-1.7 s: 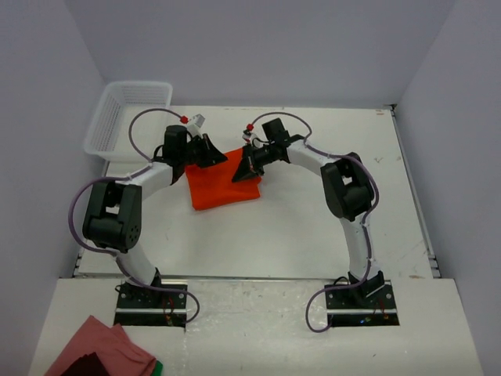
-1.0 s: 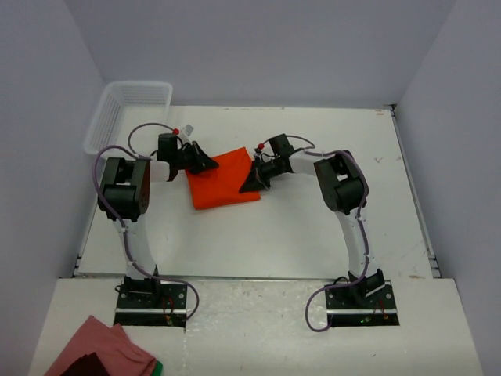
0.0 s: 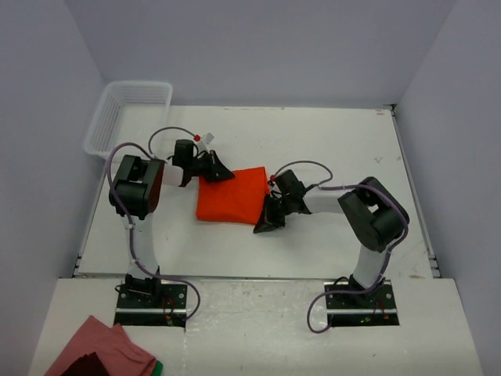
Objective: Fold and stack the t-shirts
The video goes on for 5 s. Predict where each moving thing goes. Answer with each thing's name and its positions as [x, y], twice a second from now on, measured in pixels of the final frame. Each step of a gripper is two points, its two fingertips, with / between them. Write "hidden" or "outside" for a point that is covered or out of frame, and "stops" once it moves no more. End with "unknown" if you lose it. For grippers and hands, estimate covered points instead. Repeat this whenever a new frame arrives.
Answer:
folded orange t-shirt: [233, 196] [236, 202] [238, 205] [239, 205] [244, 202] [246, 200] [247, 200] [246, 198] [247, 196] [253, 196] [254, 197]
robot's left gripper: [234, 176]/[234, 176] [243, 171]/[244, 171] [227, 172]/[227, 171] [225, 179]/[225, 179] [213, 163]/[213, 163] [215, 159]/[215, 159] [219, 176]/[219, 176] [216, 178]/[216, 178] [203, 174]/[203, 174] [211, 168]/[211, 168] [212, 176]/[212, 176]
robot's right gripper: [254, 231]/[254, 231] [262, 219]/[262, 219] [262, 204]/[262, 204] [265, 206]/[265, 206] [272, 203]/[272, 203] [275, 200]/[275, 200] [275, 200]/[275, 200] [274, 200]/[274, 200] [276, 200]/[276, 200] [282, 198]/[282, 198] [298, 182]/[298, 182]

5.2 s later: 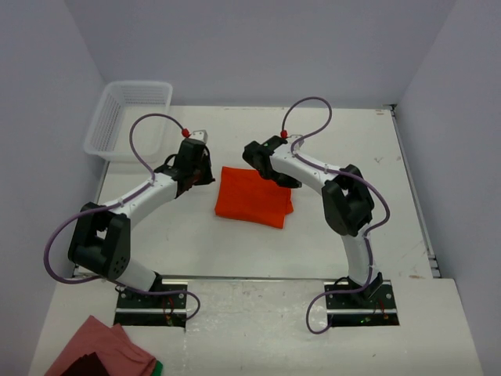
folded orange t-shirt: [254, 197] [254, 197] [254, 197] [254, 197] [254, 197] [256, 196] [257, 196] [256, 198] [256, 198] [267, 187] [288, 170]
robot's left gripper: [212, 177]/[212, 177] [218, 184]/[218, 184] [219, 192]/[219, 192] [221, 201]/[221, 201] [220, 203]/[220, 203] [222, 203]/[222, 203] [224, 203]/[224, 203] [224, 207]/[224, 207] [226, 209]/[226, 209] [225, 215]/[225, 215] [243, 227]/[243, 227]
robot's right gripper: [302, 184]/[302, 184] [306, 193]/[306, 193] [286, 190]/[309, 193] [282, 196]/[301, 203] [279, 198]/[297, 206] [279, 197]/[296, 205] [274, 197]/[291, 206] [268, 201]/[278, 206] [274, 204]/[274, 204] [286, 193]/[287, 193] [309, 174]/[309, 174]

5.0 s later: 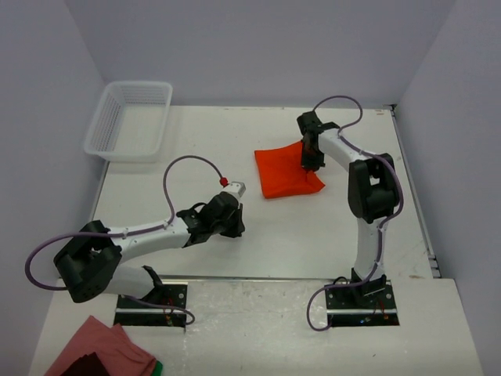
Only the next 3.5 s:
folded orange t-shirt: [287, 170] [319, 150] [344, 144] [354, 140] [357, 138] [355, 136] [360, 135] [362, 135]
robot's left gripper: [244, 228]/[244, 228] [247, 234]/[247, 234] [248, 241]/[248, 241] stops
robot's right gripper: [311, 172]/[311, 172] [343, 151]/[344, 151] [370, 142]/[370, 142] [381, 135]/[382, 135] [385, 132]/[385, 132] [382, 132]/[382, 132] [385, 133]/[385, 133] [384, 133]/[392, 133]

